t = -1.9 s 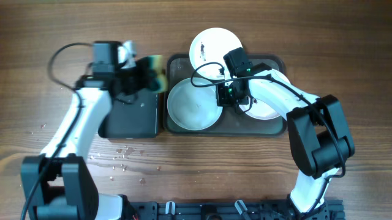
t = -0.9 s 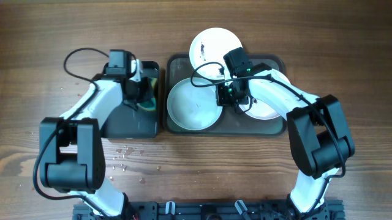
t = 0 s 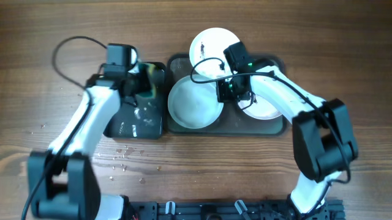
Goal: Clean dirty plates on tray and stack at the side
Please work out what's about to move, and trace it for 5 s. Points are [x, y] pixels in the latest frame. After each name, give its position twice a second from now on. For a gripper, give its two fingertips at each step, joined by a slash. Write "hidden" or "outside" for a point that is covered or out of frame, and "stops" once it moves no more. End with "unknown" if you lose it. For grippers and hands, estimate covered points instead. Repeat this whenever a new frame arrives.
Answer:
green and yellow sponge: [147, 80] [124, 89] [123, 95] [125, 101] [126, 106] [126, 106] [126, 106] [126, 104] [127, 102] stops
pale blue plate: [195, 102] [199, 86] [173, 65] [148, 48] [129, 38] [132, 41] [147, 54] [199, 51] [280, 51] [319, 64] [322, 70]
robot's left gripper: [145, 81]/[145, 81] [117, 90]/[117, 90] [118, 94]/[119, 94] [123, 105]/[123, 105] [123, 107]/[124, 107] [123, 106]/[124, 106] [123, 106]/[124, 106] [123, 106]/[124, 106] [123, 101]/[123, 101] stops
robot's right gripper: [221, 98]/[221, 98] [227, 82]/[228, 82] [205, 59]/[205, 59] [166, 48]/[166, 48] [149, 27]/[149, 27] [148, 29]/[148, 29] [171, 45]/[171, 45] [218, 36]/[219, 36] [324, 56]/[324, 56] [350, 75]/[350, 76] [352, 79]/[352, 79]

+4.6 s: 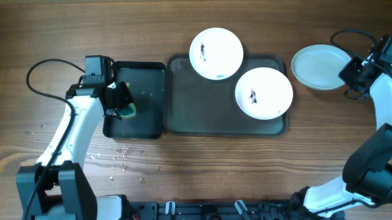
pale blue plate: [321, 67] [322, 71] [321, 77] stops
pinkish white plate: [264, 94] [264, 94] [264, 94] [264, 94] [264, 94] [264, 94] [252, 96] [222, 105] [210, 106] stops
robot's right gripper: [351, 77]/[351, 77] [352, 79]/[352, 79] [342, 75]/[356, 84] [314, 82]/[323, 87] [289, 87]/[299, 88] [288, 91]/[295, 92] [278, 98]/[278, 98] [247, 107]/[247, 108] [232, 107]/[241, 110] [232, 98]/[248, 98] [236, 76]/[263, 70]

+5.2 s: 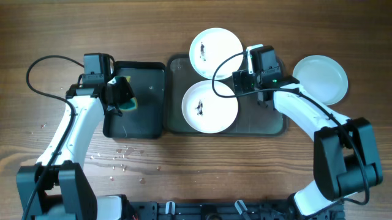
green and yellow sponge: [127, 94] [128, 96] [127, 103] [127, 106] [129, 104] [130, 101] [135, 98] [141, 96] [146, 96] [144, 92] [126, 60]
robot's left gripper: [125, 93]/[125, 93] [125, 96]/[125, 96] [127, 98]/[127, 98] [119, 101]/[138, 94] [120, 102]/[135, 97] [129, 104]/[129, 104] [124, 80]/[124, 80] [132, 84]/[132, 84] [147, 96]/[147, 96] [146, 97]/[146, 97] [124, 63]/[125, 63]
robot's right gripper: [239, 77]/[266, 71] [258, 71]/[287, 69] stops

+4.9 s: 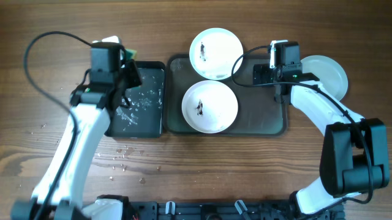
green and yellow sponge: [128, 62] [120, 53] [117, 50] [118, 54] [122, 65] [130, 72] [140, 80] [144, 79] [148, 78] stops
robot's left gripper: [128, 67]/[128, 67] [116, 53]/[116, 53] [116, 53]/[116, 53] [117, 57]/[117, 57] [120, 70]/[120, 70] [129, 76]/[129, 76] [139, 81]/[139, 81] [147, 78]/[147, 78] [147, 78]/[147, 78] [147, 81]/[147, 81] [147, 82]/[147, 82]
robot's right gripper: [258, 71]/[286, 69] [258, 71]/[286, 69] [258, 71]/[286, 69] [258, 69]/[286, 66] [242, 70]/[268, 66] [246, 55]/[271, 49] [241, 95]/[248, 94] [234, 108]/[241, 107] [237, 104]/[237, 104] [235, 107]/[235, 107] [234, 107]/[234, 107]

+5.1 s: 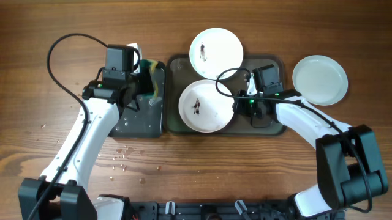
green and yellow sponge: [148, 78] [148, 67] [162, 71] [172, 82] [183, 92] [192, 101] [195, 101] [199, 104] [202, 101] [196, 86] [189, 96]
pinkish white plate: [207, 106] [206, 105] [205, 104] [204, 104] [203, 104] [202, 104] [203, 104] [203, 104] [202, 104] [198, 104] [198, 104]
robot's left gripper: [148, 78]/[148, 78] [139, 73]/[139, 73] [164, 71]/[164, 71] [191, 88]/[191, 88] [191, 95]/[191, 95] [194, 99]/[194, 99] [196, 100]/[196, 100] [196, 100]/[196, 100] [213, 110]/[213, 110] [193, 81]/[193, 81] [188, 98]/[188, 98]
robot's right gripper: [233, 106]/[234, 106] [233, 105]/[233, 105] [232, 105]/[233, 105] [228, 105]/[228, 105] [229, 105]/[229, 105] [229, 104]/[229, 104] [226, 104]/[230, 105] [227, 106]/[227, 107] [226, 107]/[227, 107] [223, 108]/[223, 108] [223, 108]/[223, 108]

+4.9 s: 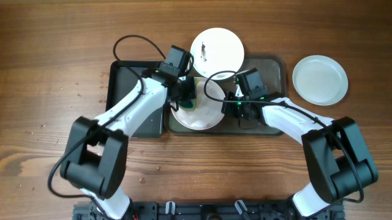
green and yellow sponge: [188, 95] [191, 101] [184, 95] [169, 77] [139, 91] [135, 102] stops
pinkish white plate: [198, 104] [198, 104] [198, 104] [198, 104] [198, 103] [198, 104] [197, 104] [196, 104] [194, 98] [189, 77] [183, 61]
robot's left gripper: [189, 94]/[189, 94] [190, 103]/[190, 103] [208, 108]/[208, 108] [168, 78]/[168, 78] [134, 90]/[134, 90] [136, 104]/[136, 104] [128, 100]/[141, 95] [102, 65]/[132, 55] stops
robot's right gripper: [223, 108]/[223, 108] [223, 108]/[223, 108] [223, 108]/[223, 108] [223, 108]/[223, 108] [223, 107]/[223, 108] [223, 108]/[223, 108] [219, 107]/[224, 108] [219, 110]/[220, 110] [219, 106]/[220, 106] [222, 74]/[223, 74] [197, 63]/[198, 63]

